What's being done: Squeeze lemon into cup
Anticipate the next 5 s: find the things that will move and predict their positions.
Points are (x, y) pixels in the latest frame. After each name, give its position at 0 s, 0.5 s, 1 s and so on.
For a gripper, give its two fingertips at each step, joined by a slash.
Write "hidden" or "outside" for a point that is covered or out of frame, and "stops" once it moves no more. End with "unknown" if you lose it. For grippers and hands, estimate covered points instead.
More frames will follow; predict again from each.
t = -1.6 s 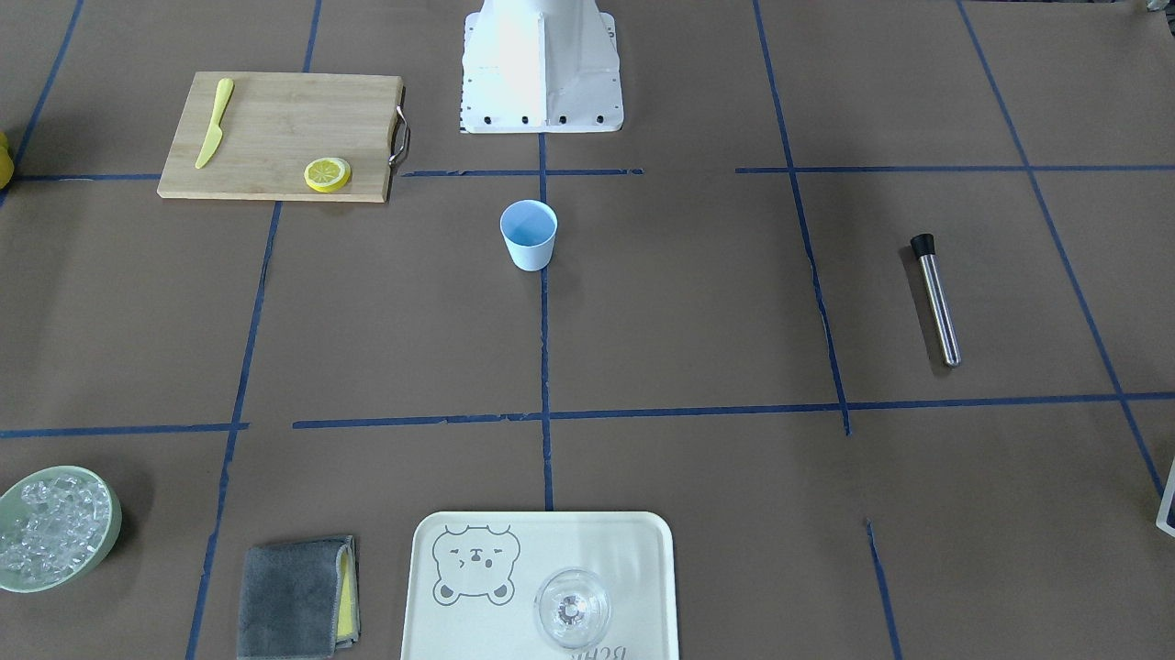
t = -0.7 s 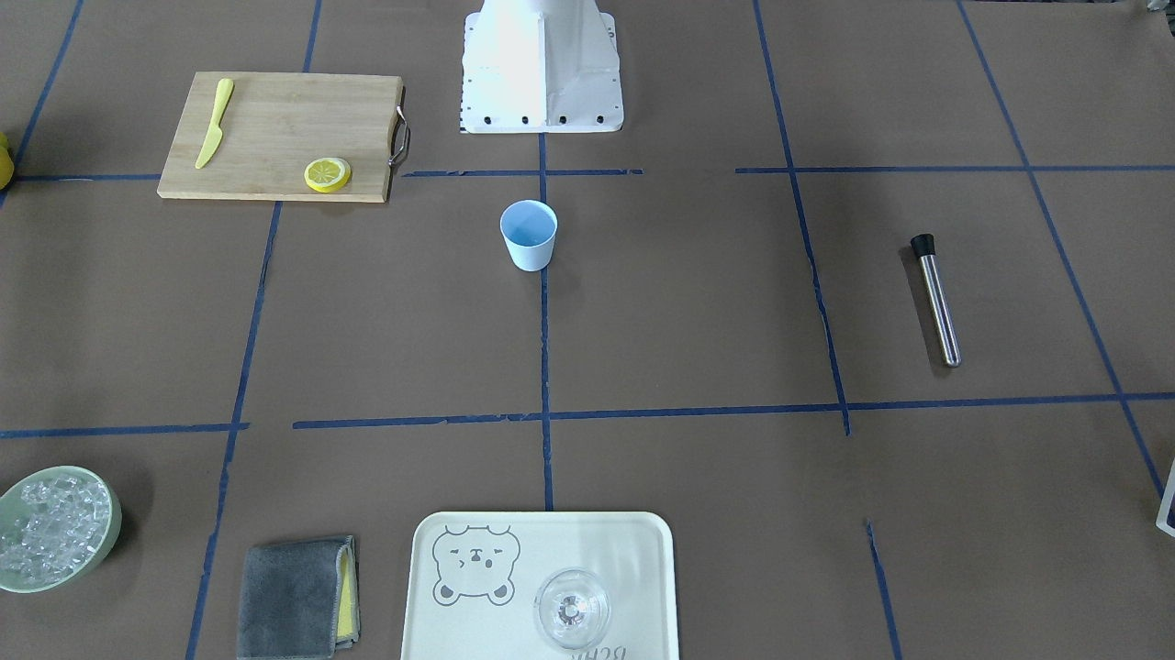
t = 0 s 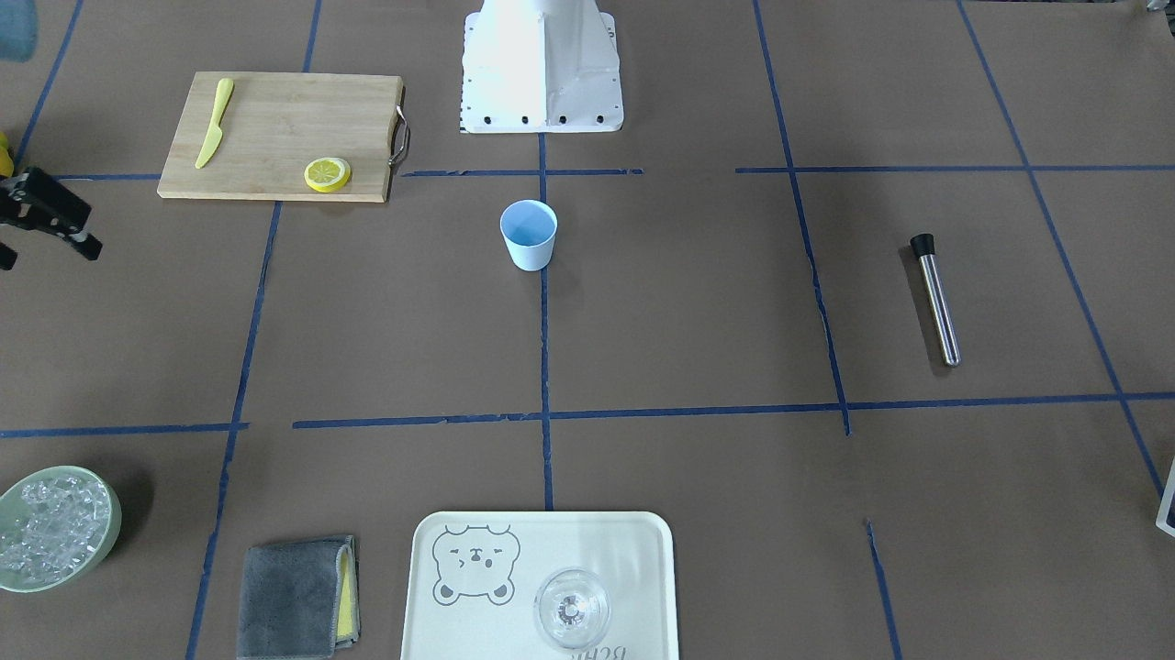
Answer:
robot's left gripper: outside outside outside/(1136, 264) (1158, 282)/(1090, 274) stops
robot's right gripper: (91, 256)/(12, 265) (264, 211)/(197, 215) (325, 189)/(265, 194) (348, 178)/(289, 183) (352, 174)/(295, 179) (355, 170)/(297, 174) (354, 169)/(298, 173) (352, 169)/(305, 173) (348, 171)/(309, 174) (346, 167)/(313, 169) (347, 160)/(316, 163)

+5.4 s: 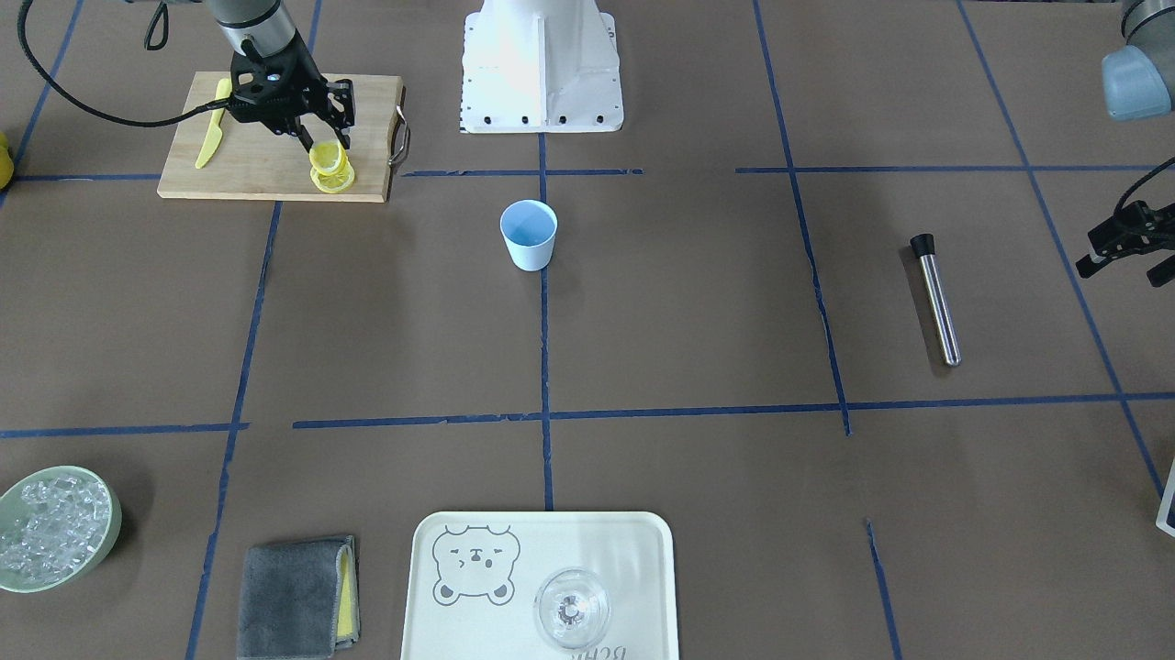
yellow lemon slice: (327, 158) (367, 144) (407, 131) (487, 169) (541, 204) (528, 212) (528, 232) stops
robot's left gripper: (1149, 281)/(1083, 272) (1149, 281)/(1083, 273) (1149, 282)/(1084, 273) (1149, 283)/(1084, 275) (1150, 288)/(1085, 279) (1151, 291)/(1086, 282) (1151, 291)/(1085, 283) (1139, 293)/(1074, 285) (1048, 288)/(987, 284) (1009, 273)/(946, 270) (999, 296)/(939, 291)
robot's right gripper: (345, 148)/(313, 151) (355, 129)/(323, 135) (429, 120)/(395, 127) (539, 152)/(502, 155) (560, 196)/(523, 196) (546, 206)/(510, 204) (554, 203)/(504, 200) (547, 213)/(482, 208) (442, 276)/(368, 273) (308, 317)/(222, 322) (166, 323)/(74, 337)

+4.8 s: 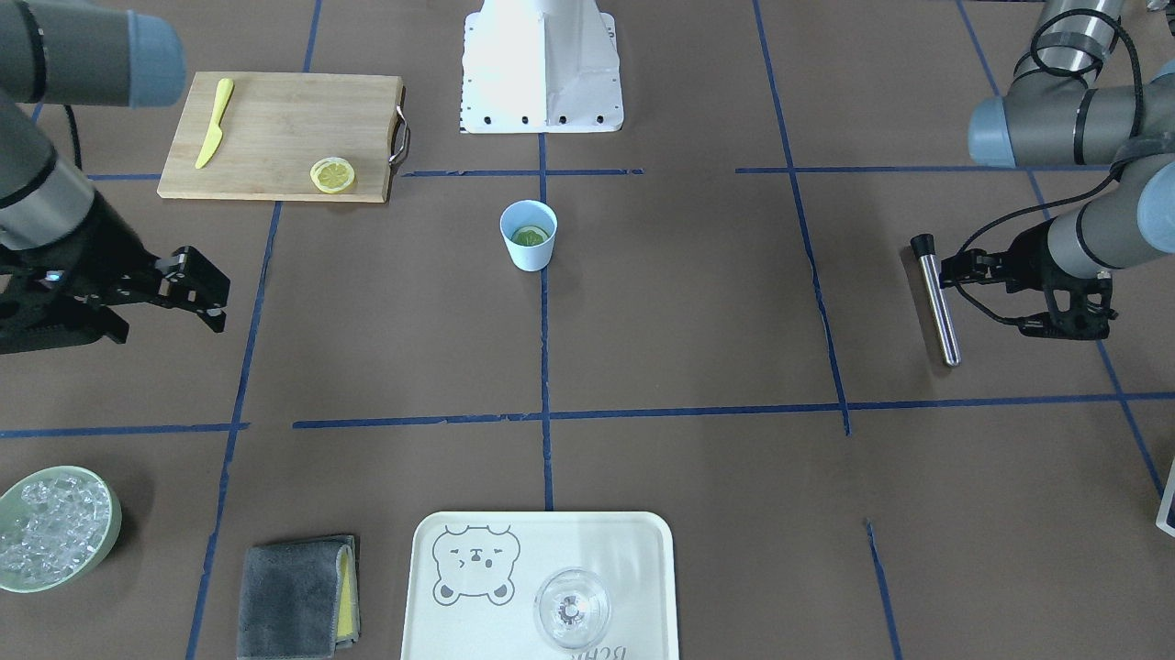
steel muddler with black tip: (934, 299) (934, 299) (934, 299) (934, 299) (932, 303) (880, 305) (773, 306) (694, 276) (644, 243) (607, 212) (571, 185)
robot's left gripper: (1005, 286)/(943, 282) (977, 308)/(918, 302) (960, 309)/(907, 303) (942, 309)/(922, 306) (949, 314)/(929, 311) (909, 328)/(886, 322) (783, 331)/(760, 323) (697, 294)/(674, 283) (647, 257)/(626, 245) (617, 222)/(597, 210) (578, 204)/(557, 192)
robot's right gripper: (217, 325)/(127, 335) (132, 321)/(39, 337) (123, 318)/(30, 334) (124, 315)/(31, 332) (110, 315)/(17, 332) (55, 312)/outside outside outside outside outside outside

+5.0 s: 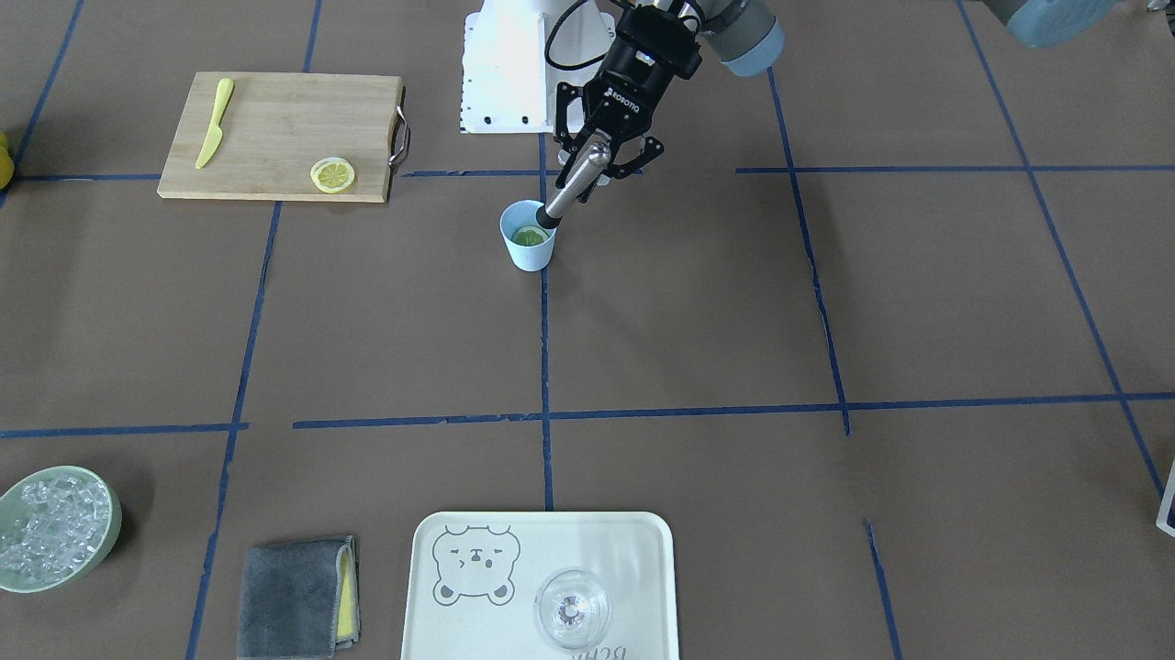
steel muddler with black tip: (573, 185) (556, 186) (539, 187) (532, 190) (529, 193) (530, 200) (528, 203) (524, 202) (530, 203) (538, 205) (633, 219)
robot's left gripper: (580, 205)/(559, 193) (557, 200)/(536, 188) (544, 207)/(524, 195) (533, 201)/(514, 189) (535, 209)/(515, 198) (535, 214)/(516, 204) (532, 223)/(514, 213) (528, 218)/(510, 208) (523, 205)/(504, 193) (539, 222)/(519, 207) (640, 249)/(617, 236)

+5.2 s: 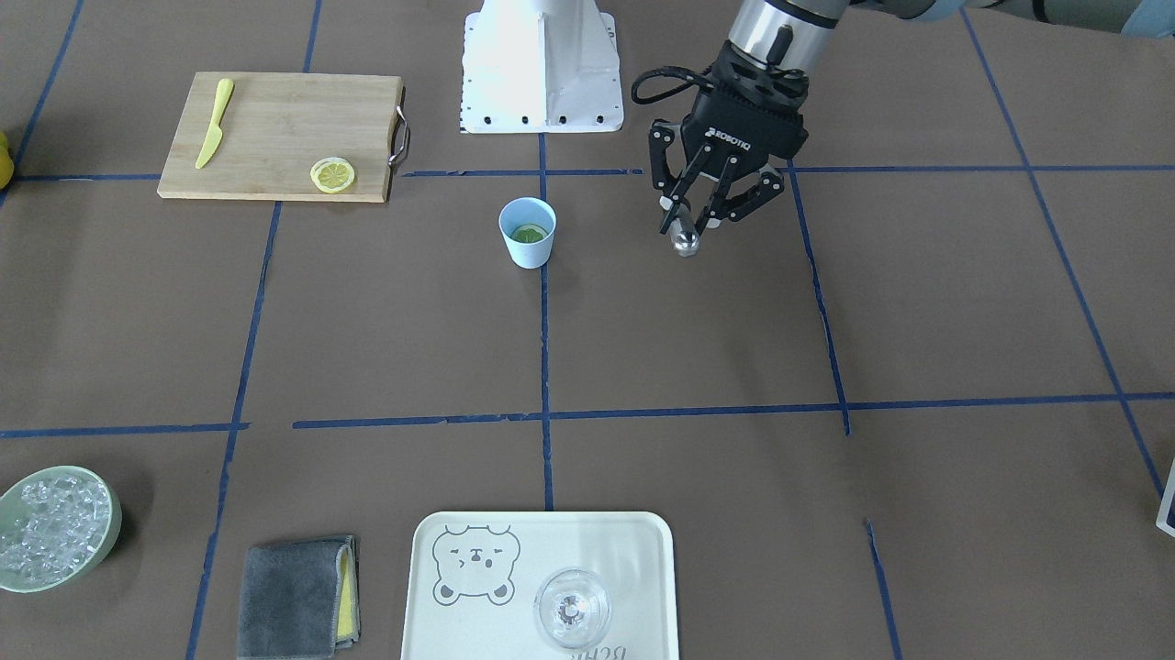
steel muddler with black tip: (679, 226) (757, 233) (834, 241) (900, 250) (913, 267) (926, 284) (946, 286) (954, 286) stops
robot's left gripper: (689, 245)/(665, 235) (800, 244)/(776, 242) (871, 252)/(848, 253) (911, 252)/(890, 254) (923, 270)/(903, 272) (929, 279)/(898, 283) (977, 287)/(908, 297) (1117, 302)/(1035, 309) outside outside outside

